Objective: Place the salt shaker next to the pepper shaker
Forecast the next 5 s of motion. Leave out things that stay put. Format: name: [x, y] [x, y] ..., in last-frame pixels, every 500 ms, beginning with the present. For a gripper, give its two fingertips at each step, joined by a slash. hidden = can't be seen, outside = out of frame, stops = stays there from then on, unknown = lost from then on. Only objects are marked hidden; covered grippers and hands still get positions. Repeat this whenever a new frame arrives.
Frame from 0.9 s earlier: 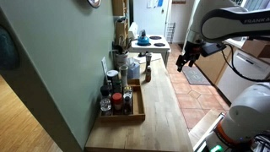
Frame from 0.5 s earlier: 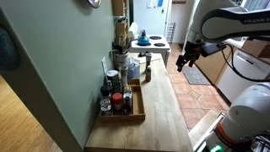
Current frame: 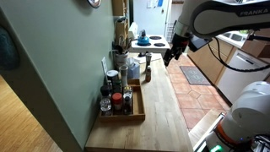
gripper: [175, 60]/[166, 66] [147, 57]/[138, 64] [133, 56]/[124, 63] [128, 60]/[120, 67] [128, 62]/[121, 69] [128, 66]/[121, 72] [129, 67]/[121, 73] [128, 69]/[121, 75] [127, 70]/[120, 75] [126, 71]/[121, 75] [126, 71]/[121, 75]

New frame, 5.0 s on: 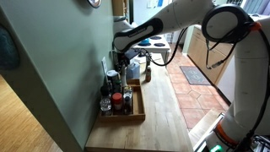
tall white salt shaker with metal top: [124, 77] [123, 71] [129, 56] [141, 45] [153, 43] [160, 48] [159, 56] [157, 62] [157, 64] [157, 66] [157, 66]
gripper: [126, 71]/[121, 75] [126, 64]/[121, 68] [131, 49]/[126, 52] [145, 35]/[139, 37] [159, 36]/[153, 37] [165, 44]/[158, 45] [162, 54]/[156, 54] [162, 58]/[155, 59] [161, 60]/[155, 61] [162, 62]/[156, 63] [163, 59]/[154, 60]

